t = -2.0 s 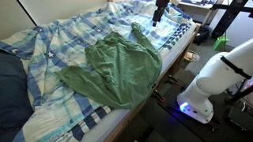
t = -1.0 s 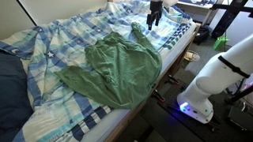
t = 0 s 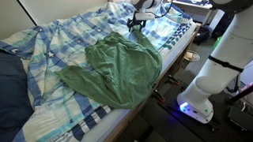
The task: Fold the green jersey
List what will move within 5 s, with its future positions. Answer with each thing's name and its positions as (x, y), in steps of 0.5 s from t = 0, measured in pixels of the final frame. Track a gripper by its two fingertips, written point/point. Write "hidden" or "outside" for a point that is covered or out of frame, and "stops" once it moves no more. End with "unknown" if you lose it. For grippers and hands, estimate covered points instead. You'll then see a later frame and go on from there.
gripper: (139, 31)/(130, 31) (142, 24)/(133, 24) (143, 26)/(134, 26) (143, 28)/(134, 27) (144, 31)/(135, 30) (141, 33)/(136, 33) (137, 32)/(137, 32) (136, 22)/(136, 22) (137, 22)/(137, 22) (132, 28)/(132, 28) (135, 35)/(134, 35)

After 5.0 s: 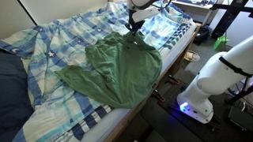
gripper: (135, 35)/(134, 35) (135, 35)/(134, 36) (130, 43)/(130, 43) (128, 53)/(128, 54) (125, 64)/(125, 65) (126, 70)/(125, 70) (126, 68)/(123, 73) (123, 62)/(116, 71) (120, 62)/(114, 74) (120, 63)/(114, 74) (118, 65)/(113, 76)

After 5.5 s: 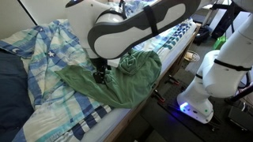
green jersey: (117, 73) (117, 73) (117, 73) (117, 73) (117, 73) (117, 72) (117, 72) (117, 72) (118, 71) (120, 71) (122, 70)
gripper: (109, 70)/(104, 83) (96, 80)/(92, 94) (86, 83)/(83, 96) (82, 87)/(79, 99) (80, 89)/(79, 93) (79, 90)/(79, 90) (76, 85)/(76, 85) (77, 79)/(77, 79) (86, 75)/(86, 75) (99, 70)/(99, 70) (112, 68)/(112, 68)

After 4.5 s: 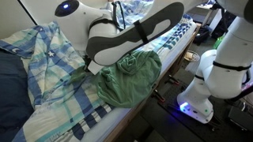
green jersey: (120, 71) (122, 70) (122, 70) (122, 70) (124, 69) stops
gripper: (98, 70)/(98, 70) (111, 68)/(111, 69) (115, 69)/(115, 69) (116, 68)/(115, 68) (125, 66)/(125, 66) (132, 66)/(131, 66) (133, 67)/(129, 68) (133, 67)/(122, 72) (130, 65)/(118, 72) (122, 62)/(112, 72) (114, 61)/(108, 73)

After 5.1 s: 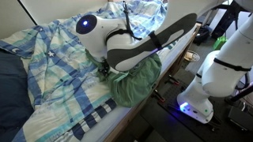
gripper: (114, 61)/(107, 73) (112, 62)/(107, 75) (113, 65)/(109, 77) (111, 66)/(109, 72) (109, 64)/(109, 65) (111, 60)/(109, 65) (111, 63)/(111, 64) (112, 60)/(111, 60) (121, 55)/(120, 56) (131, 52)/(130, 52) (136, 48)/(135, 48)

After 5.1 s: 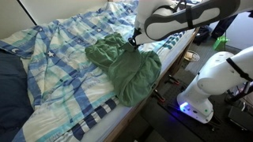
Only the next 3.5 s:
gripper: (136, 48)/(135, 48) (137, 48)/(136, 48) (141, 45)/(140, 45) (142, 45)/(141, 45) (144, 46)/(136, 46) (144, 45)/(132, 47) (143, 48)/(130, 51) (143, 48)/(130, 51)

